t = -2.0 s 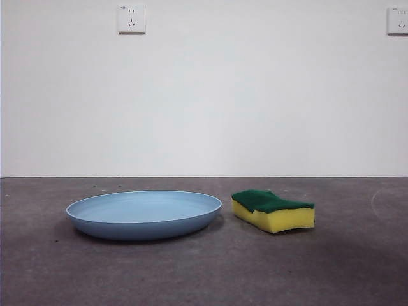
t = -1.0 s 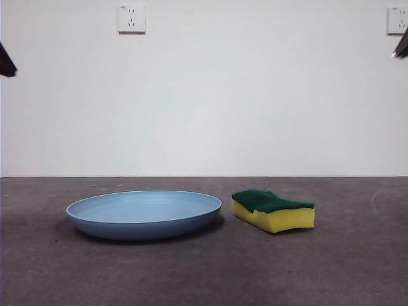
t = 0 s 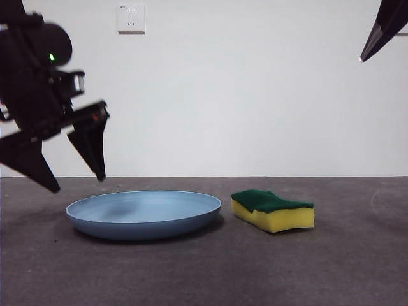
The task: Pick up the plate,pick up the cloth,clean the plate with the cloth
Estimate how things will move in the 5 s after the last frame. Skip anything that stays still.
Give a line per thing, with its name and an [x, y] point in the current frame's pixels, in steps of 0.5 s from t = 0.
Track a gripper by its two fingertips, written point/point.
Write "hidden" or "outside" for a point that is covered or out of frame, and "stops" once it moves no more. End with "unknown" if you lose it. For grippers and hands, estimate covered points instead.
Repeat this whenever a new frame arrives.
blue plate: [144, 215] [144, 215] [144, 215] [141, 203] [109, 131] [101, 133] [101, 133] [109, 141] [149, 159] [208, 156] [194, 163]
yellow and green sponge: [273, 211] [273, 211] [273, 211] [273, 211] [273, 211] [272, 211] [271, 213] [262, 180] [239, 104] [206, 134] [181, 163]
left black gripper: [57, 191]/[102, 180] [68, 213]/[105, 207] [77, 211]/[91, 210] [78, 184]/[86, 186] [48, 108]/[55, 111] [41, 108]/[48, 110] [41, 108]/[48, 110] [49, 116]/[56, 118] [87, 134]/[94, 137] [138, 132]/[146, 134] [129, 133]/[136, 135]
right black gripper: [361, 61]/[407, 96] [362, 62]/[407, 96] [360, 61]/[407, 96] [314, 57]/[371, 96] [251, 152]/[299, 158] [250, 203]/[287, 201] [262, 207]/[274, 206] [259, 172]/[265, 173] [238, 94]/[244, 95] [203, 124]/[209, 126] [174, 155]/[180, 156]

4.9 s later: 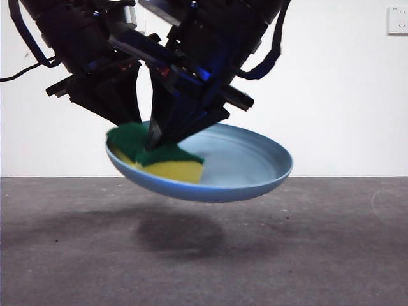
blue plate: [199, 161] [180, 168] [189, 158] [197, 145] [192, 153] [184, 158] [157, 161] [155, 197] [154, 218] stops
yellow and green sponge: [155, 157] [247, 178] [208, 144] [154, 148] [191, 147] [195, 151] [194, 167] [258, 66] [304, 20] [312, 123] [306, 200]
left black gripper: [133, 132]/[141, 135] [118, 134]/[125, 136] [121, 133]/[128, 136] [137, 124]/[144, 126] [125, 128]/[132, 130] [116, 131]/[124, 133] [96, 138]/[104, 141] [96, 179]/[110, 180] [90, 192]/[125, 191] [57, 127]/[108, 123] [10, 43]/[64, 36]
right black gripper: [147, 149]/[154, 150] [241, 171]/[247, 172] [208, 137]/[215, 137] [147, 144]/[154, 146] [188, 142]/[194, 143] [194, 145]/[200, 146] [188, 157]/[194, 157] [252, 58]/[259, 59] [298, 11]/[305, 11] [305, 115]/[312, 116] [299, 195]/[306, 195]

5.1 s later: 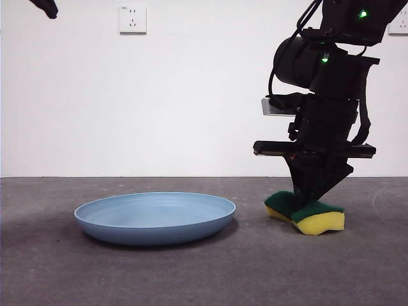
left black gripper: [0, 25]/[54, 18] [0, 36]/[47, 28] [4, 41]/[37, 35] [28, 49]/[32, 48] [23, 100]/[25, 98] [29, 102]/[32, 100] outside outside outside outside outside
right black gripper: [298, 208]/[305, 208] [277, 207]/[323, 200] [279, 171]/[327, 172] [302, 113]/[305, 114] [328, 99]/[331, 102] [337, 102]/[339, 106] [337, 102]/[340, 106] [337, 102]/[340, 106] [337, 102]/[340, 106] [337, 102]/[340, 106] [368, 85]/[370, 89]

